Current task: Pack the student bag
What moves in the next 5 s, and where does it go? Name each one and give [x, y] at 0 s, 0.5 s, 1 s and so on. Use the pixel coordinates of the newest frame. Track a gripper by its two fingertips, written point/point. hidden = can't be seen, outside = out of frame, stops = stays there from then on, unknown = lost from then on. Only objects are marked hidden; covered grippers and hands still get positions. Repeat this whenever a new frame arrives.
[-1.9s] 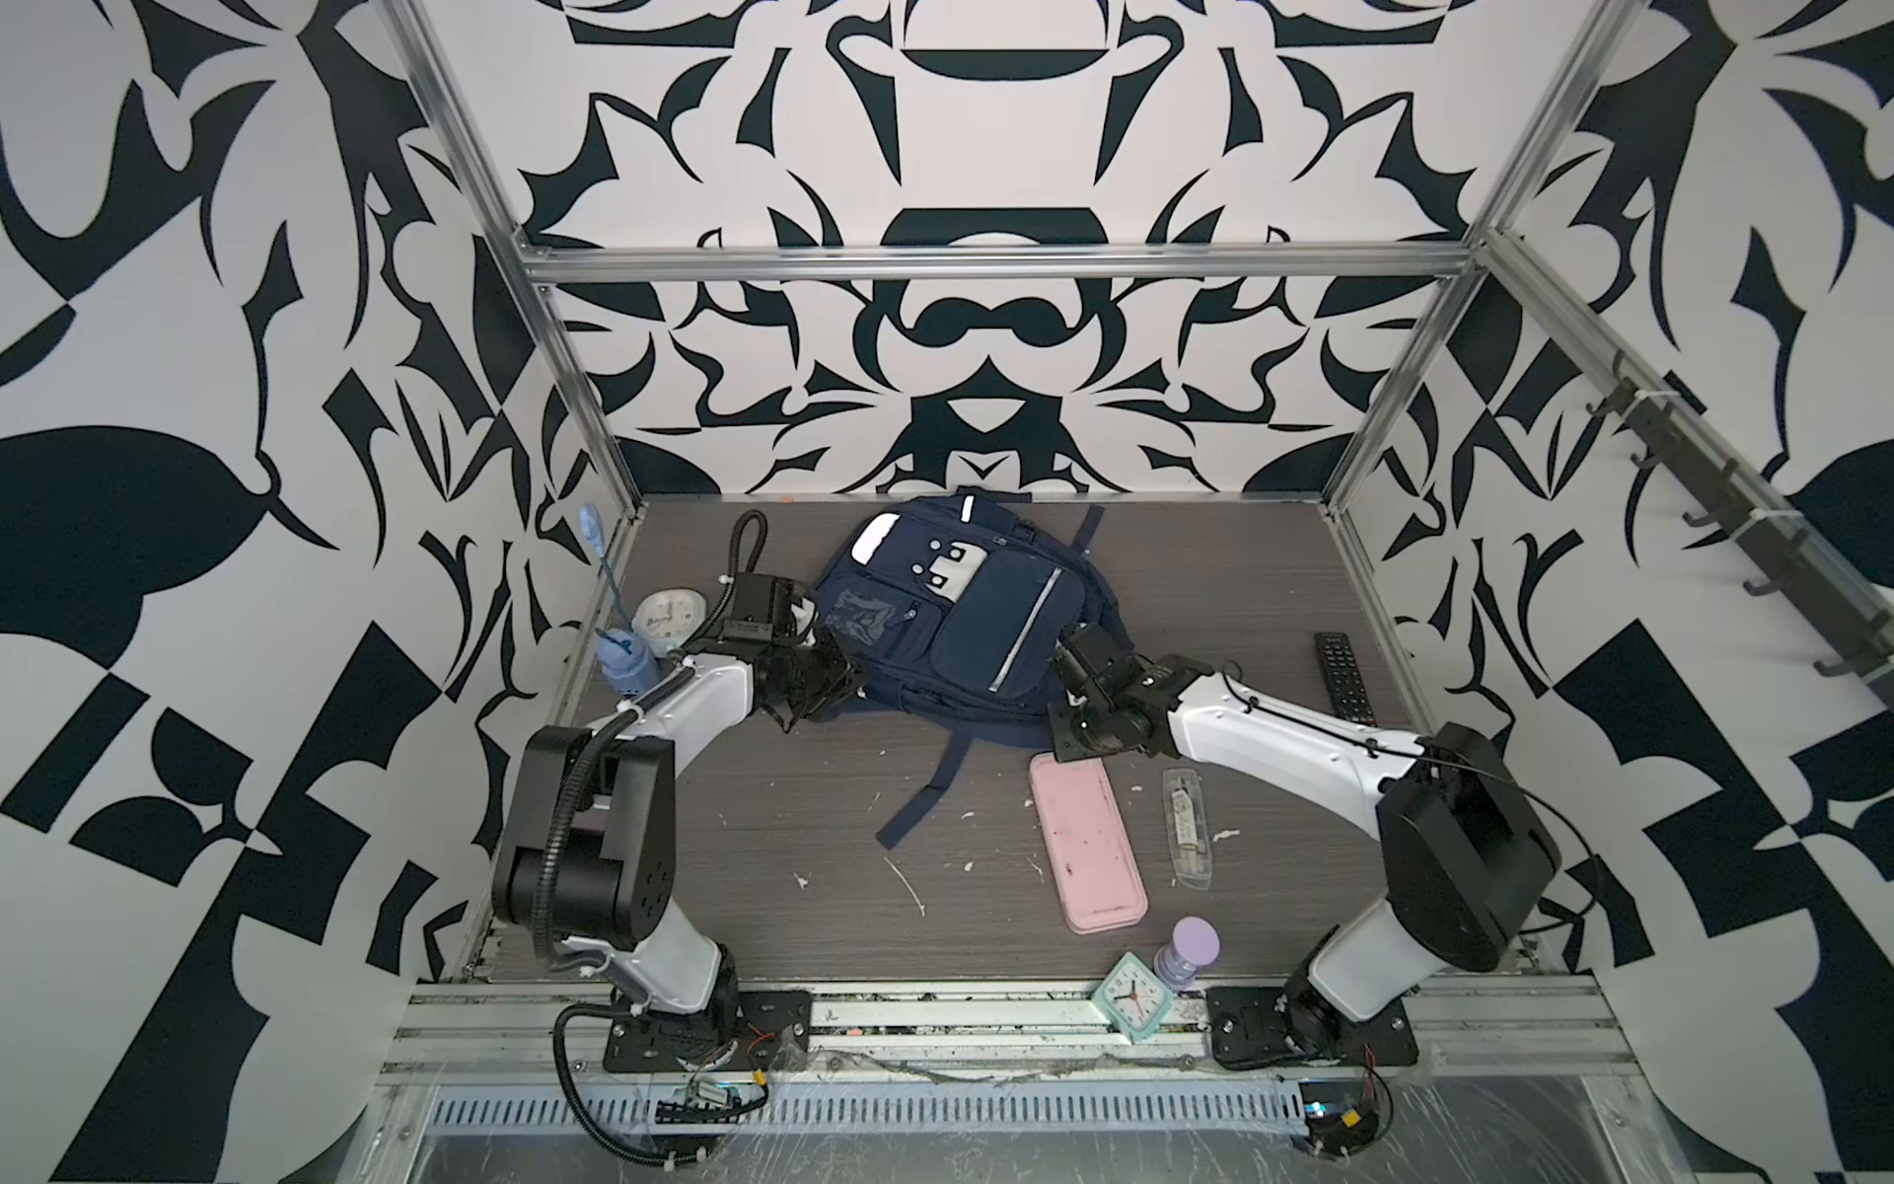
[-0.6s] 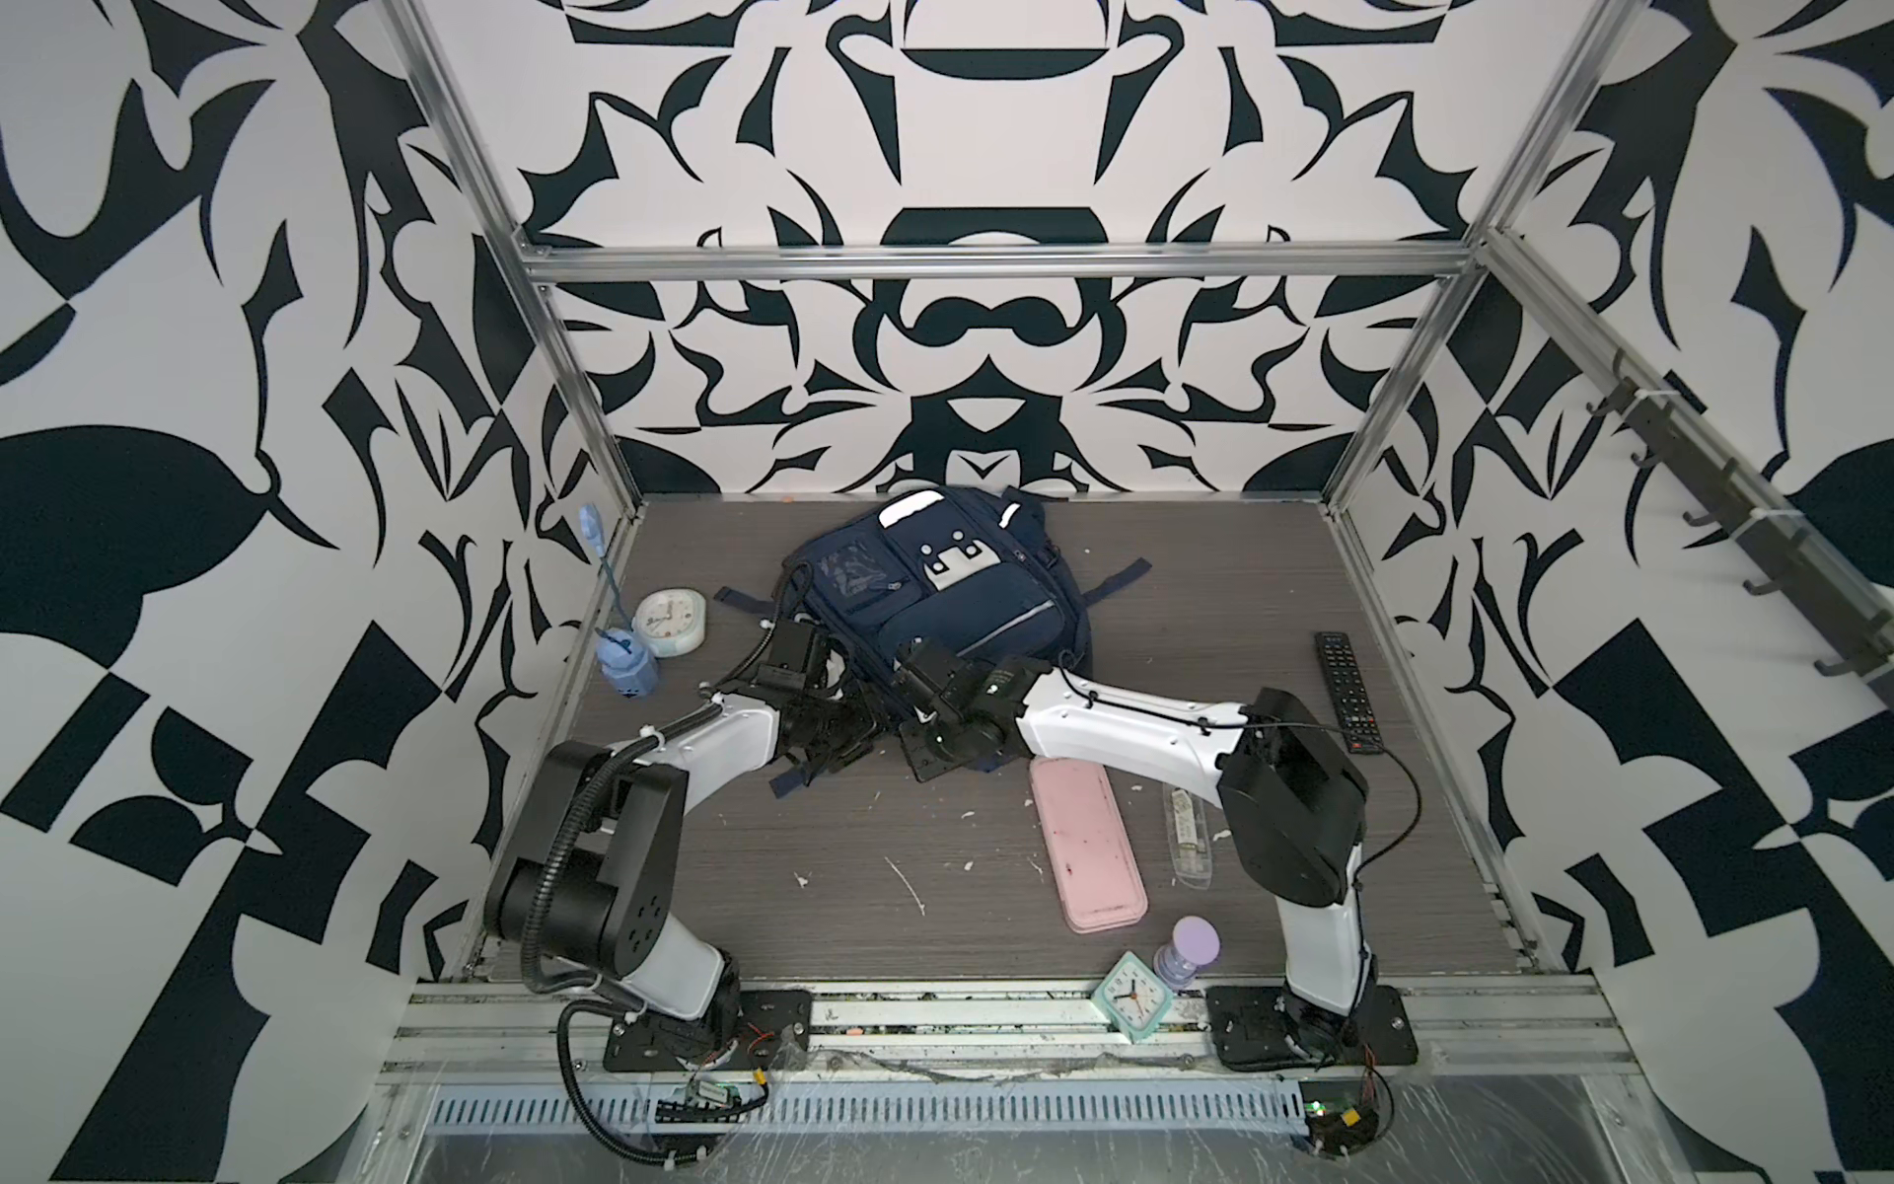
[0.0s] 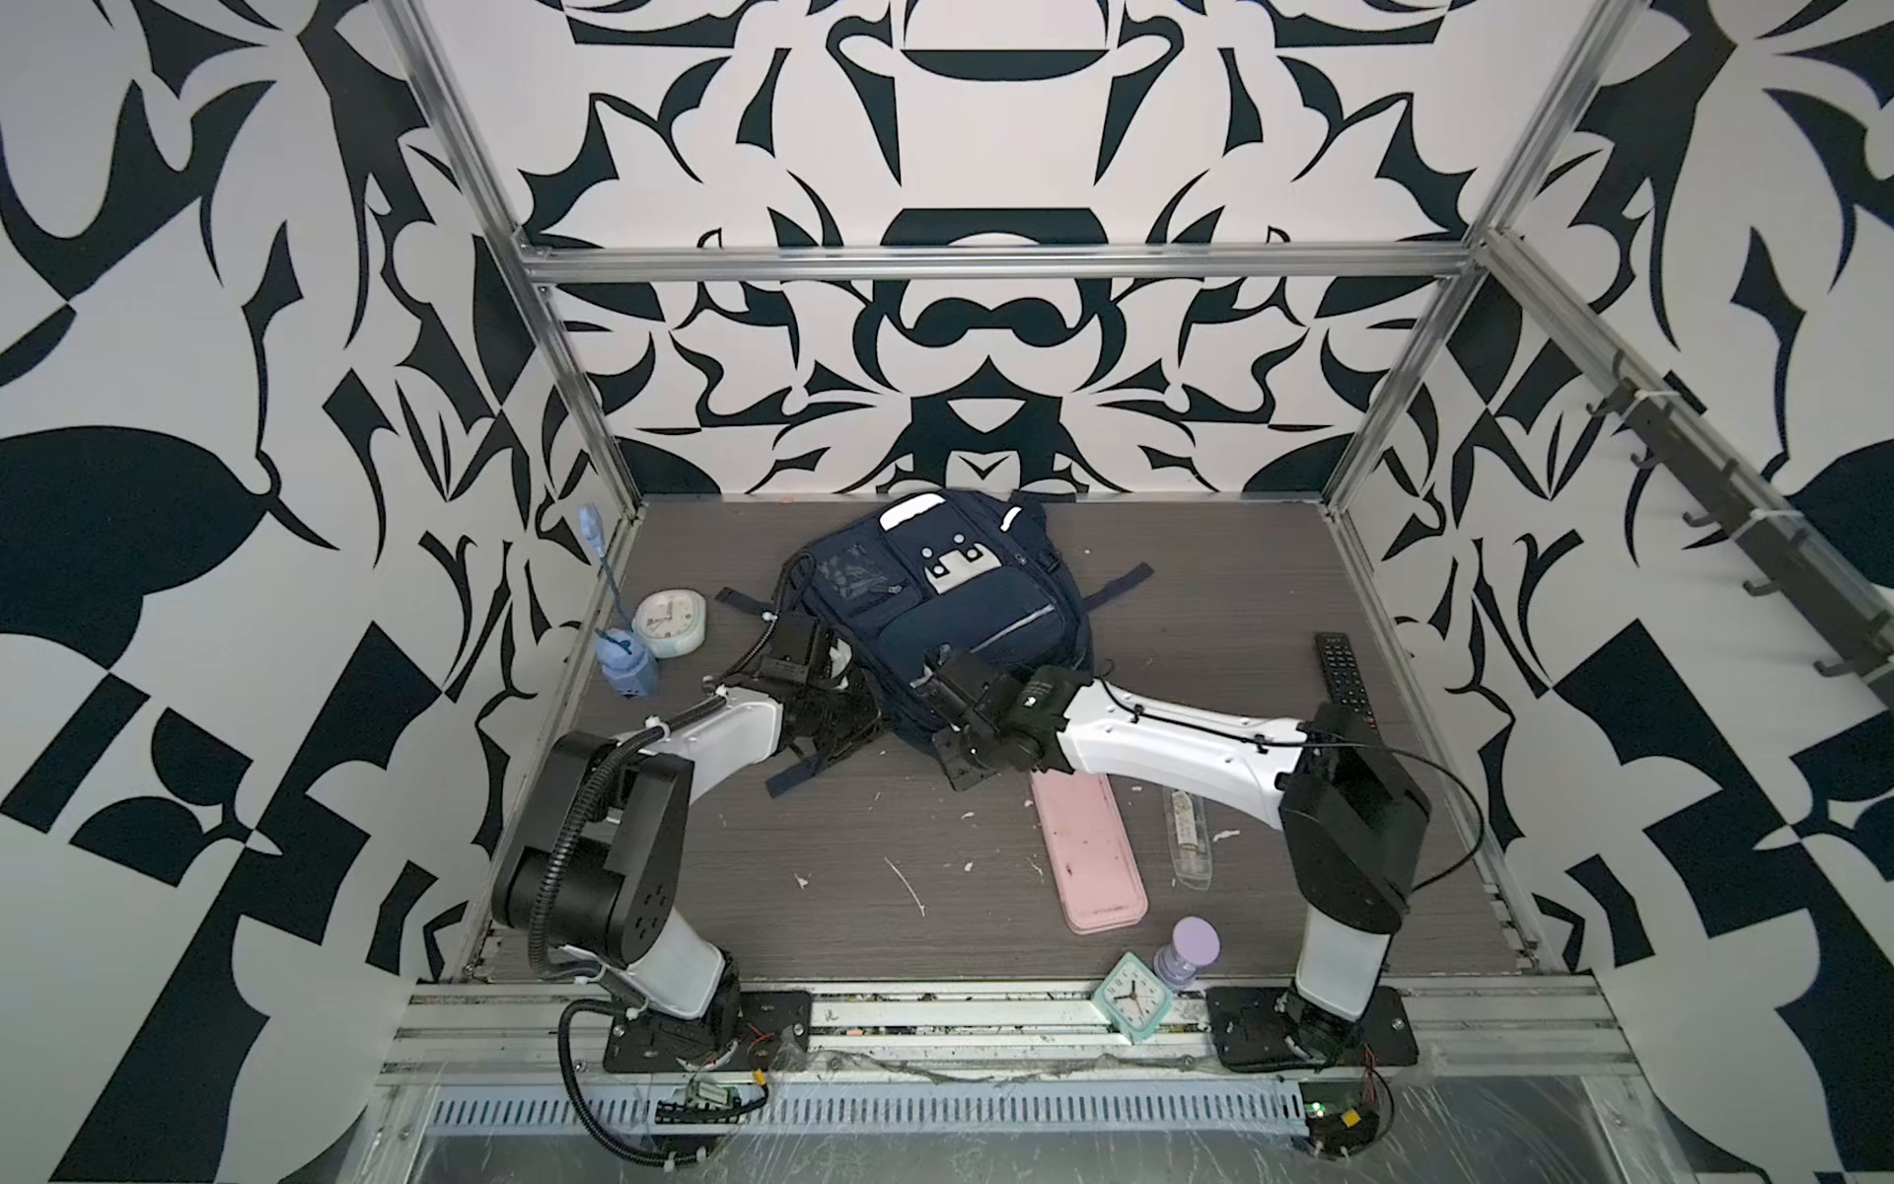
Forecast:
left gripper: [879, 716]/[873, 725] [864, 704]/[858, 713] [857, 674]/[854, 683] [861, 719]/[858, 728] [867, 722]/[864, 731] [853, 719]/[850, 728] [849, 703]/[847, 712] [849, 669]/[846, 678] [879, 713]/[876, 722] [890, 711]/[887, 720] [867, 705]/[864, 714]
right gripper: [941, 758]/[950, 764] [1024, 731]/[1033, 737] [938, 752]/[946, 758] [894, 761]/[903, 767] [885, 766]/[894, 772] [976, 750]/[985, 756] [1029, 730]/[1038, 735] [971, 752]/[980, 758] [956, 743]/[965, 749] [962, 749]/[971, 755] [1007, 729]/[1016, 735]

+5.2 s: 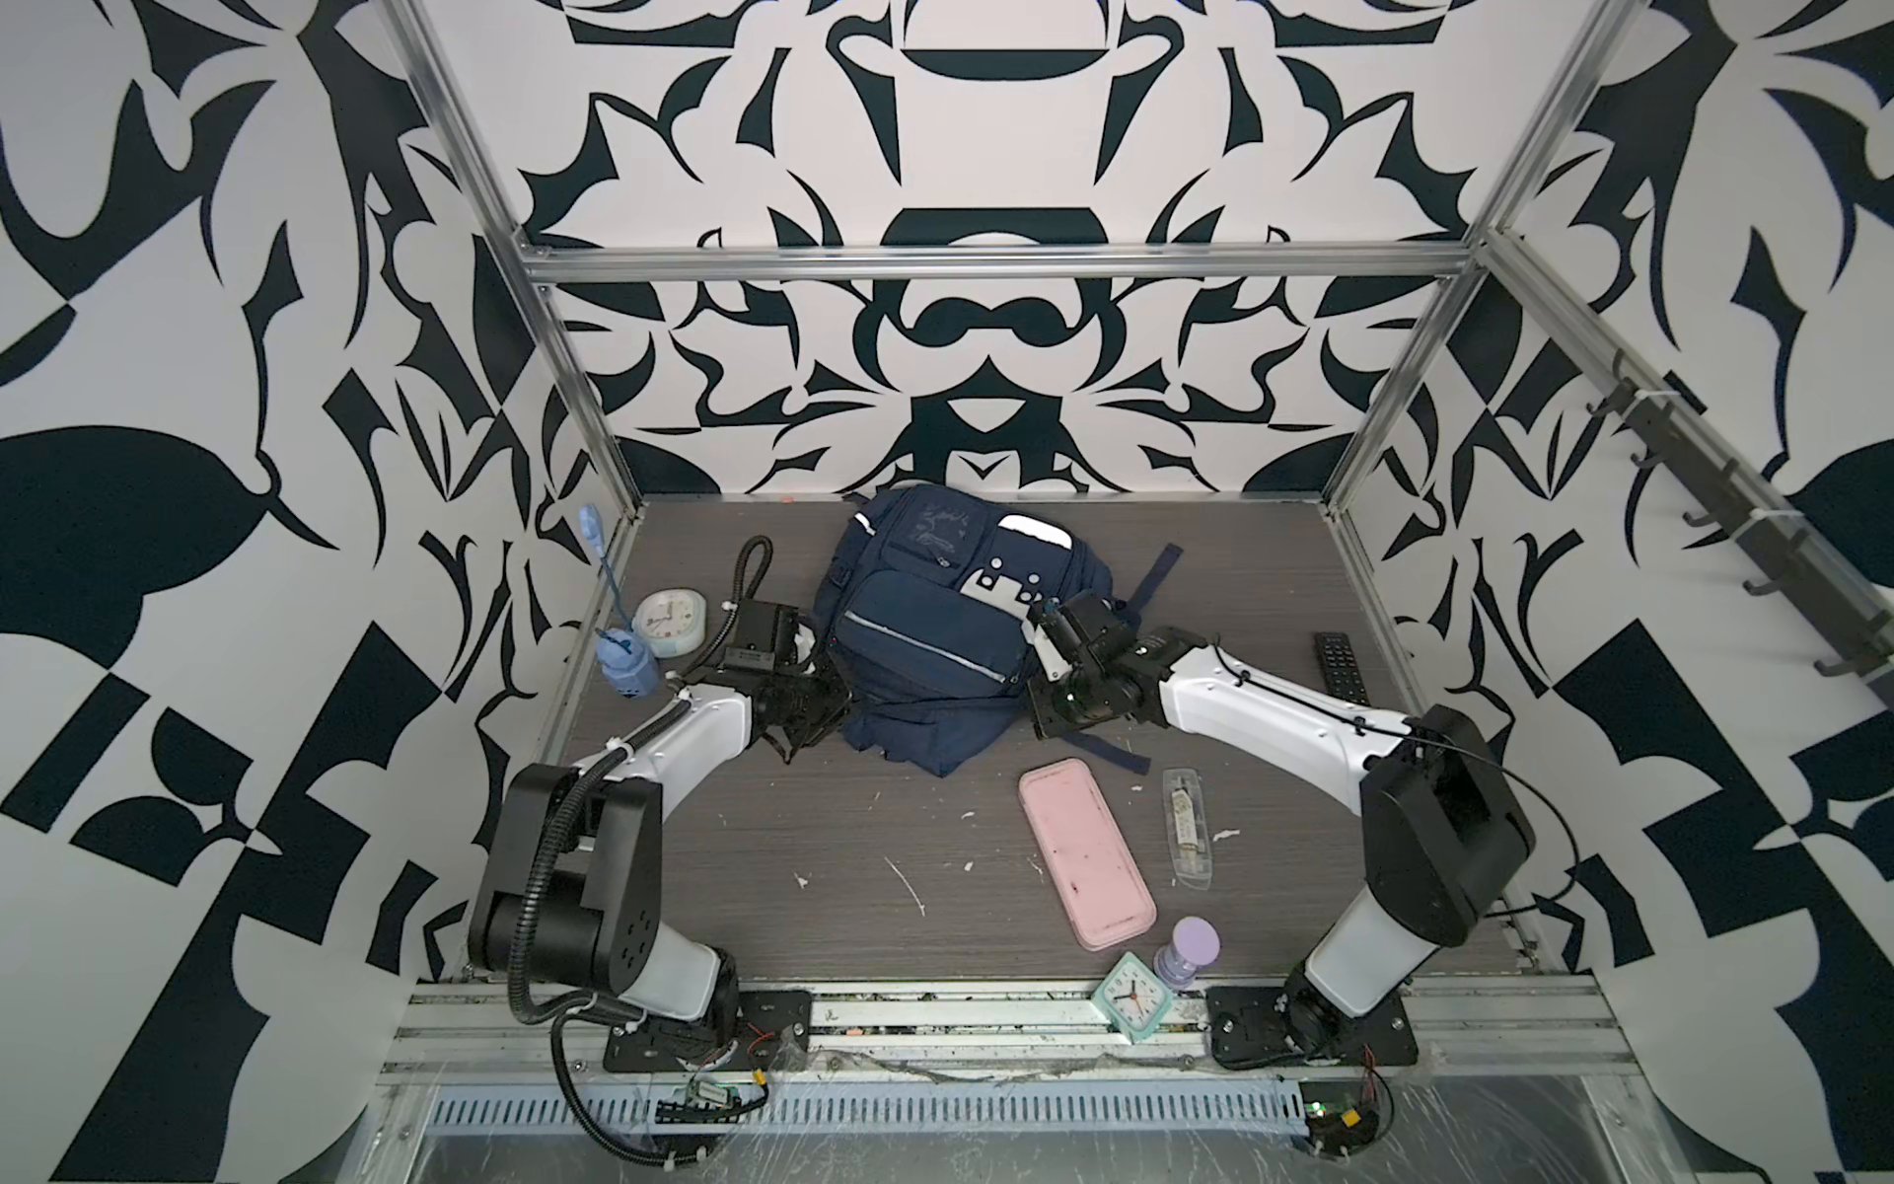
left gripper: [849, 702]/[846, 710] [846, 702]/[843, 710] [846, 703]/[843, 712] [846, 704]/[843, 713] [849, 702]/[846, 710] [855, 693]/[852, 702] [912, 672]/[909, 681] [932, 687]/[929, 696] [900, 657]/[897, 666] [884, 644]/[881, 653] [884, 621]/[881, 630]
right gripper: [1036, 713]/[1045, 719] [1062, 690]/[1071, 696] [1073, 678]/[1080, 685] [1086, 672]/[1092, 681] [1101, 669]/[1107, 678] [1083, 681]/[1089, 690] [1048, 684]/[1056, 693] [1009, 719]/[1018, 725] [985, 724]/[993, 730] [1010, 666]/[1019, 674] [987, 684]/[996, 693]

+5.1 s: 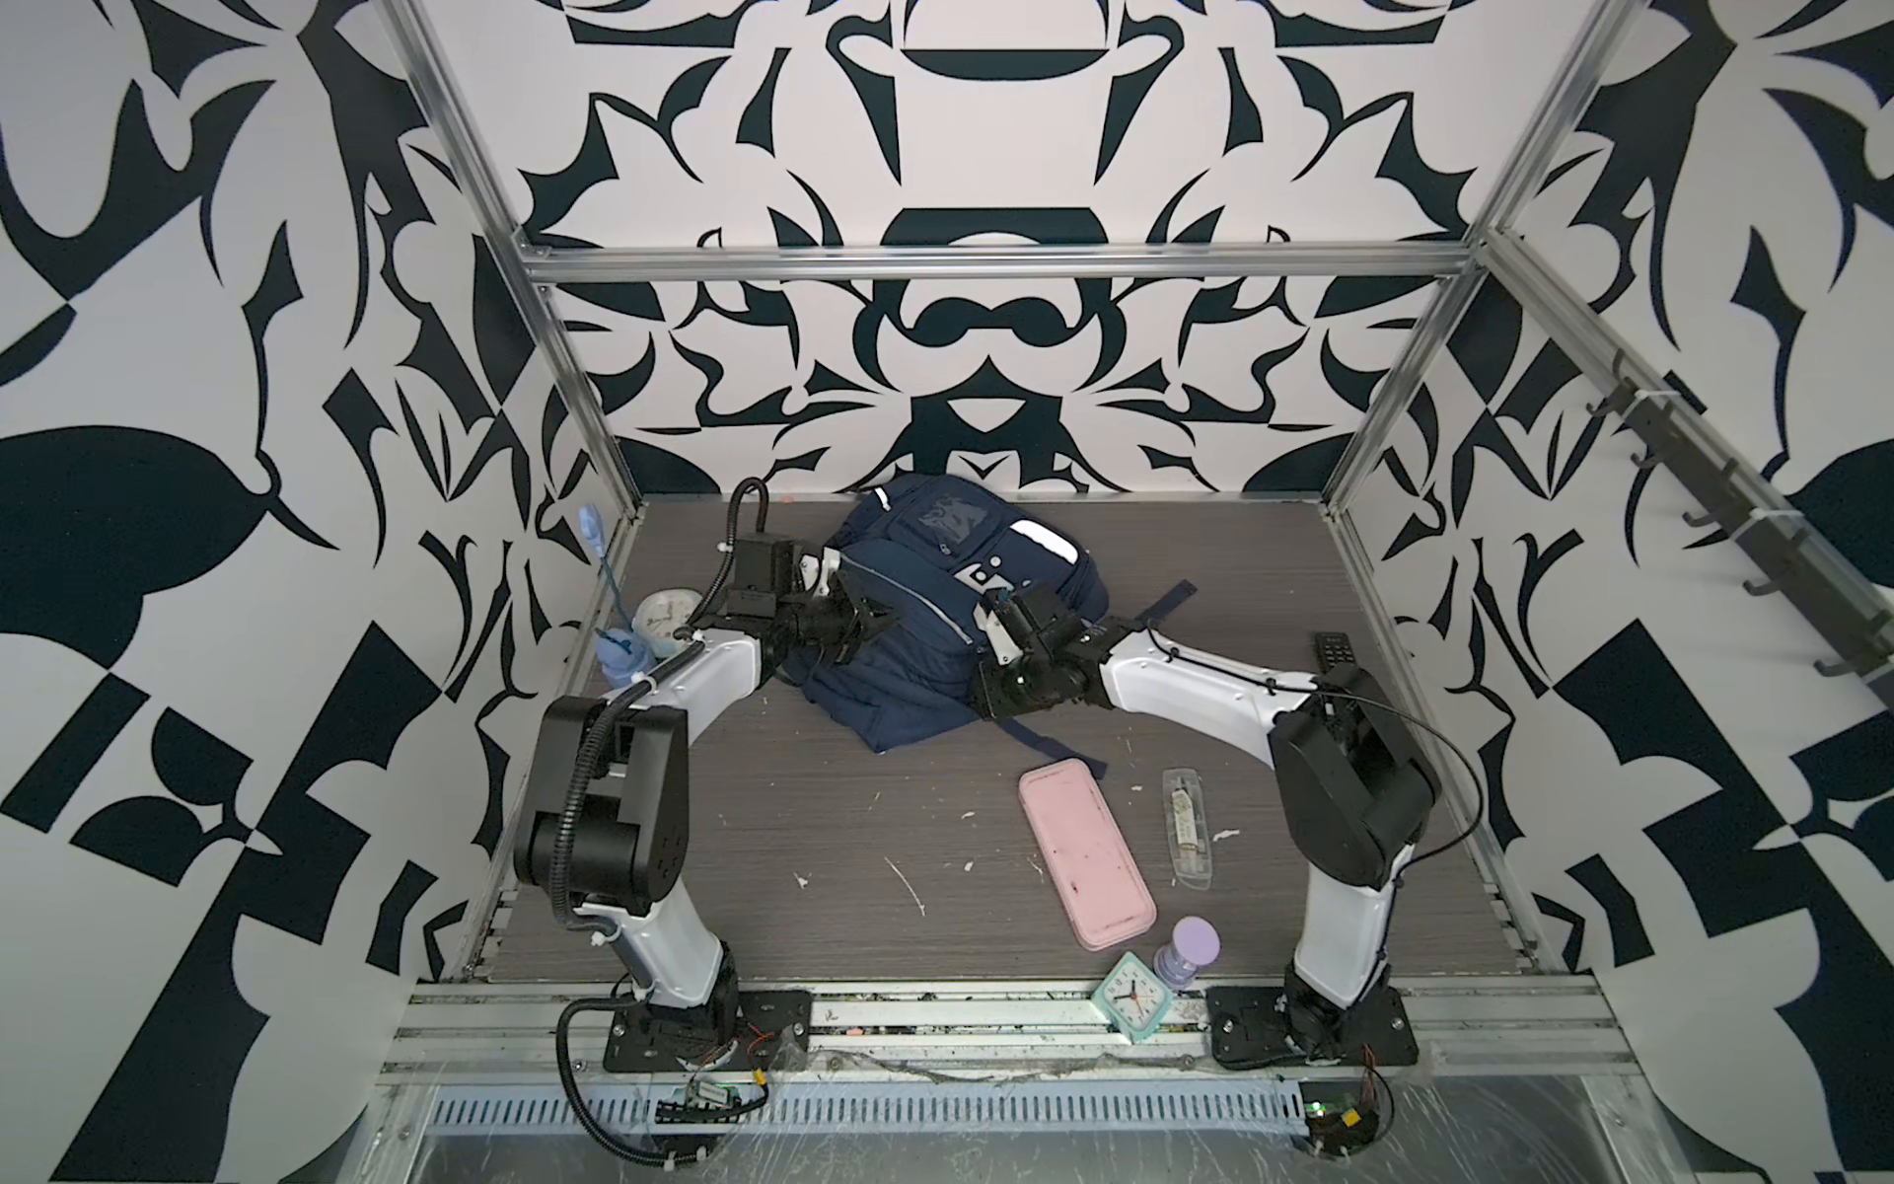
right gripper: [980, 693]/[988, 702] [986, 688]/[995, 697] [1048, 619]/[1054, 630] stops

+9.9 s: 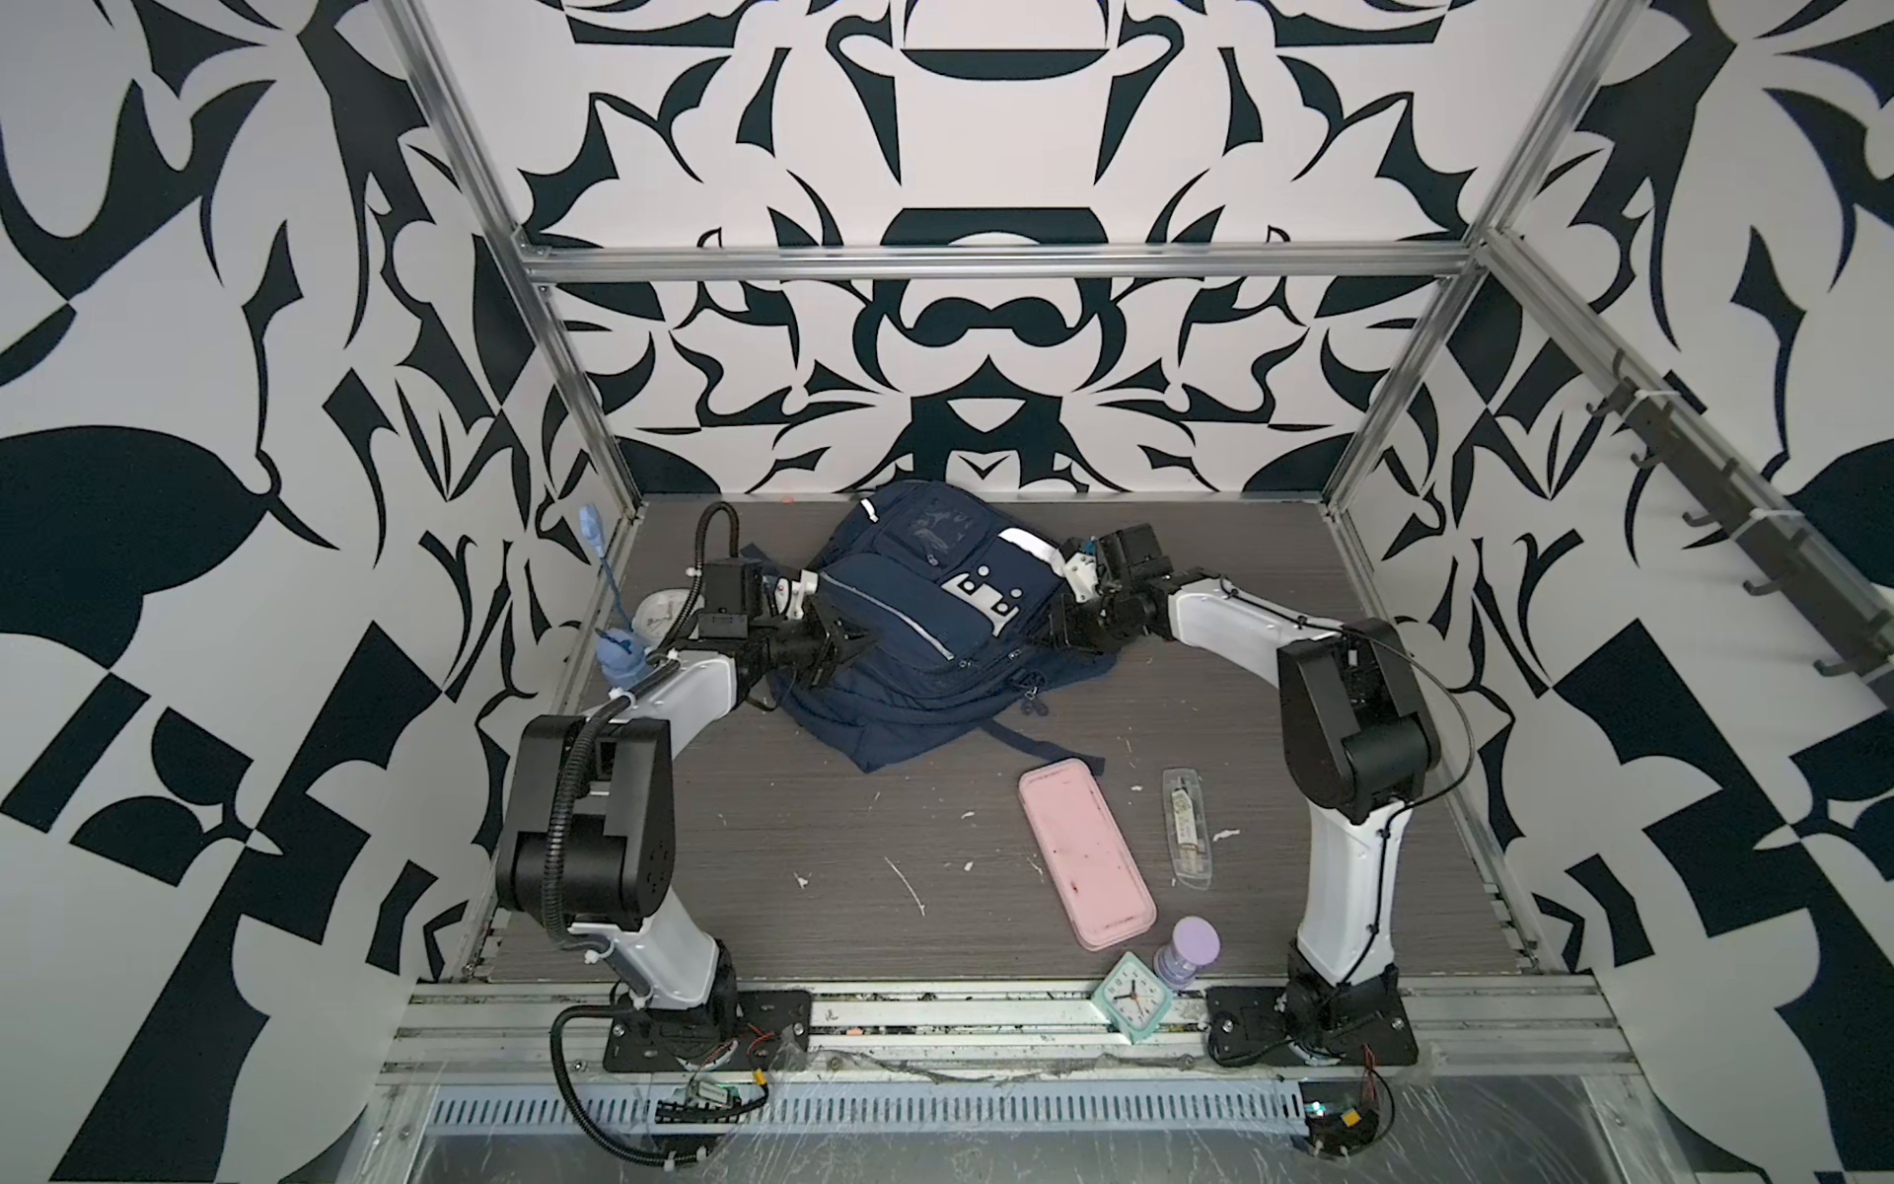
right gripper: [1051, 625]/[1056, 636] [1049, 625]/[1055, 636] [1048, 625]/[1054, 636] [1049, 626]/[1055, 637] [1050, 627]/[1056, 639] [1048, 631]/[1054, 642] [1043, 637]/[1051, 647] [1033, 648]/[1042, 657] [1025, 662]/[1034, 671] stops

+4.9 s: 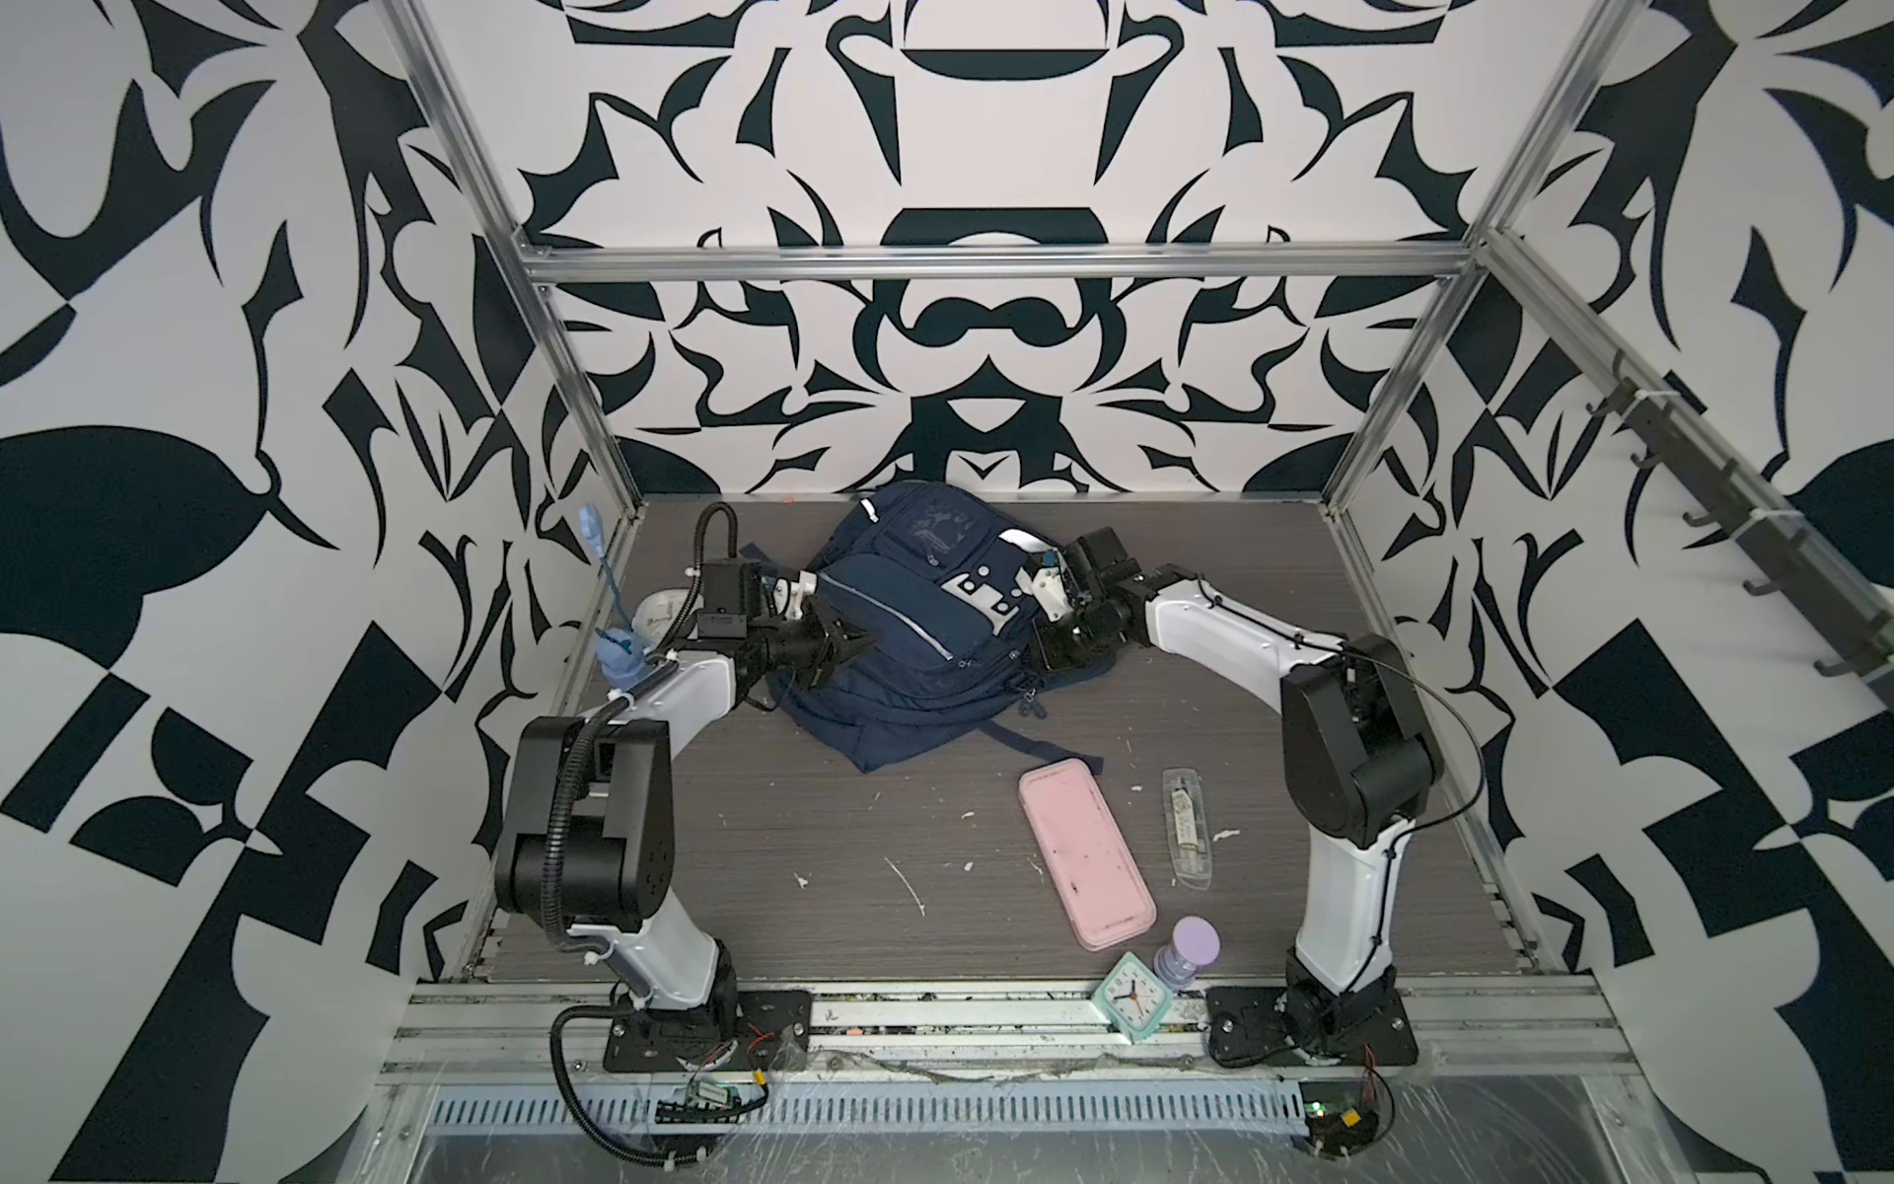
navy blue backpack: [929, 622] [929, 622] [935, 622] [967, 622] [988, 614] [993, 613] [994, 618] [969, 639] [953, 625] [957, 604] [971, 599]
left gripper: [864, 633]/[861, 642] [872, 632]/[869, 640] [888, 634]/[885, 643] [915, 629]/[912, 638] [911, 642]/[908, 651] [905, 647]/[902, 656] [901, 654]/[898, 662] [885, 694]/[882, 703] [908, 702]/[905, 710] [932, 679]/[929, 688] [920, 666]/[917, 675]
right gripper: [1030, 651]/[1039, 660] [969, 677]/[978, 684] [916, 679]/[925, 687] [980, 677]/[988, 686] [1040, 673]/[1049, 682] [1023, 686]/[1032, 693] [965, 691]/[974, 697] [926, 709]/[935, 715] [942, 706]/[951, 712] [968, 691]/[977, 697] [1008, 681]/[1017, 687]

